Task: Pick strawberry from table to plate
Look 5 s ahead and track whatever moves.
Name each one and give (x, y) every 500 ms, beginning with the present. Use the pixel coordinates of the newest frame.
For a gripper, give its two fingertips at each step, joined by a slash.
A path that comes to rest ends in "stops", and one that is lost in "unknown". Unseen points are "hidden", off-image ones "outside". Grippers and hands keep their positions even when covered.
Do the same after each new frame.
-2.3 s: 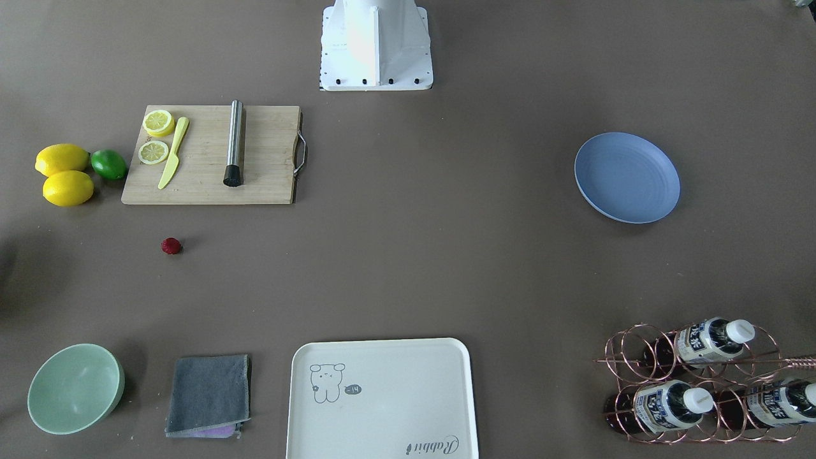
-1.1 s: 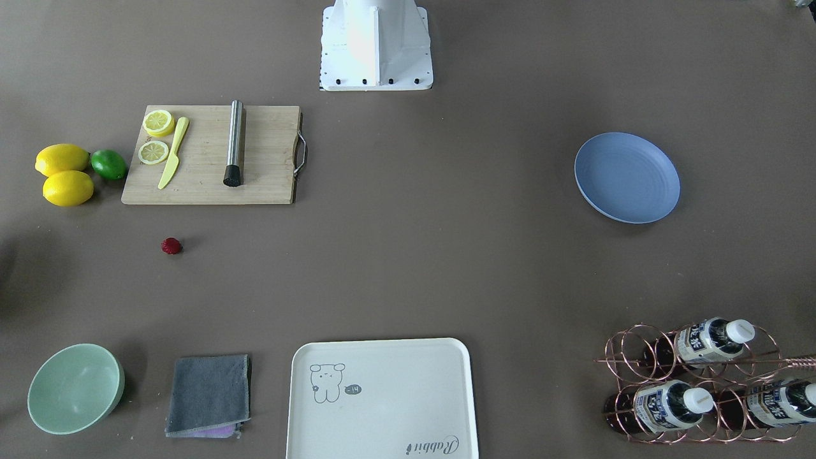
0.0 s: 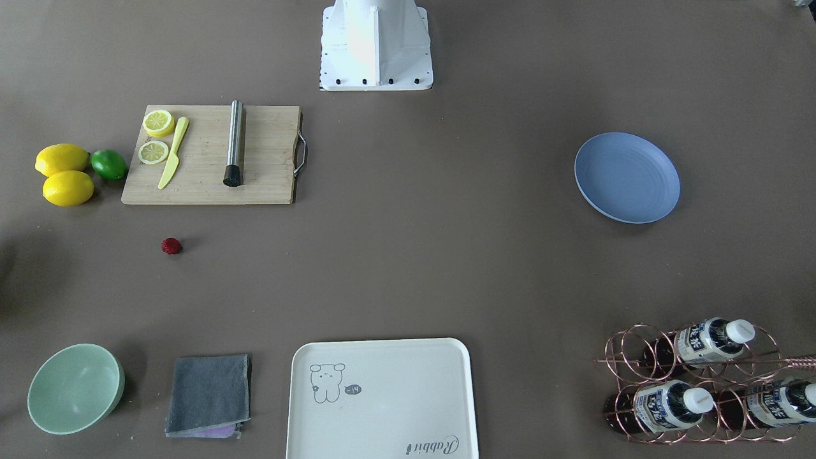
robot's left gripper: outside outside outside outside outside outside outside outside/(783, 165) (795, 186)/(751, 179) (756, 191)/(715, 185) (710, 196)/(673, 192)

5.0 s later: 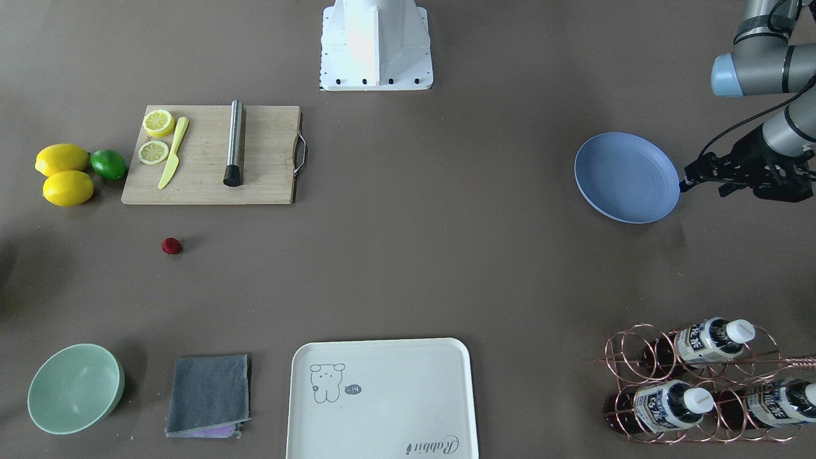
blue plate: (627, 177) (627, 177) (627, 177) (583, 179) (531, 182) (481, 184) (449, 191) (416, 197) (388, 203) stops
robot's left gripper: (709, 196)/(673, 192) (694, 199)/(667, 196) (677, 195)/(655, 191) (664, 186)/(660, 185) (626, 174)/(624, 173) (521, 183)/(519, 183) (440, 187)/(438, 187) (436, 191)/(434, 191) (438, 194)/(435, 194) (459, 196)/(434, 197) (508, 206)/(471, 204)
robot's right gripper: outside outside outside outside outside outside outside outside outside outside (63, 209)/(10, 219)

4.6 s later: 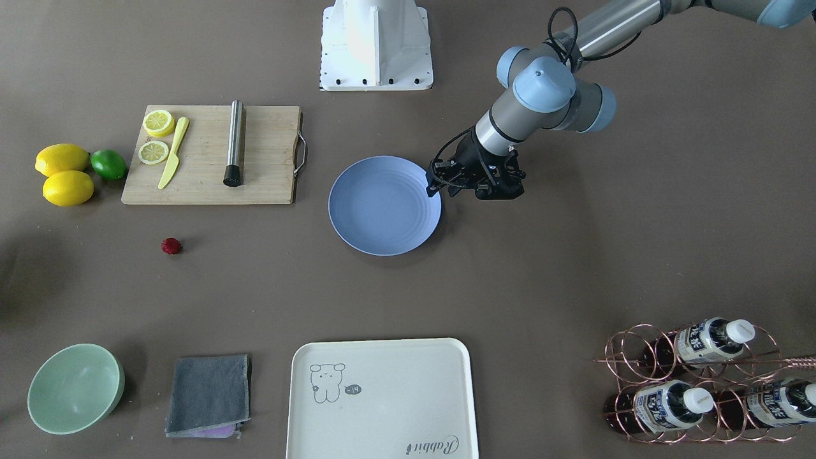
red strawberry: (171, 246) (171, 246) (171, 246) (171, 246) (171, 246) (223, 232) (278, 218) (329, 204) (363, 193) (380, 194) (384, 198)
robot's left gripper: (470, 197)/(437, 199) (522, 210)/(485, 208) (573, 222)/(535, 223) (593, 213)/(554, 215) (593, 213)/(555, 214) (596, 214)/(557, 215) (641, 219)/(601, 217) (701, 223)/(657, 218) (710, 222)/(666, 217) stops
robot's right gripper: outside (95, 211)/(44, 220) (182, 225)/(136, 231) (194, 235)/(153, 242) (184, 240)/(164, 244) (189, 246)/(173, 250) (256, 232)/(240, 236) (348, 195)/(334, 197) (385, 186)/(371, 188) (390, 193)/(376, 195) (396, 193)/(366, 197)

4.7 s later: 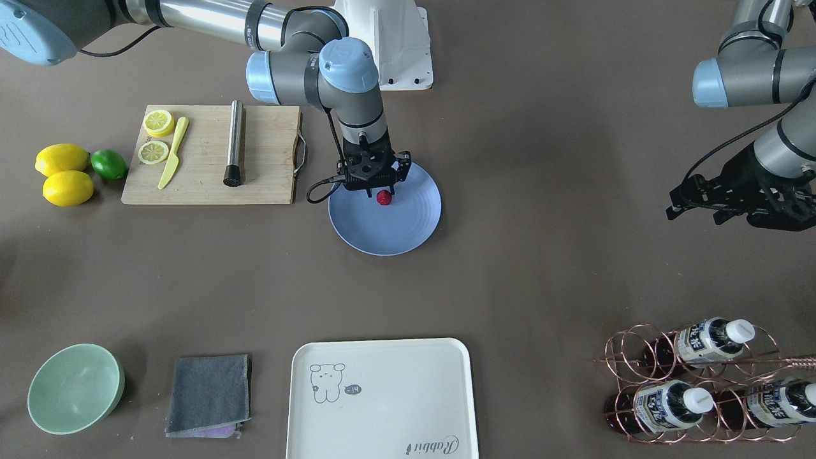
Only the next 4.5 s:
robot's left gripper: (713, 221)/(668, 216) (720, 222)/(675, 216) outside/(762, 194) outside outside outside outside outside outside outside
robot's right gripper: (390, 194)/(375, 196) (387, 198)/(343, 203) (234, 221)/(185, 231) (7, 224)/outside outside outside stops

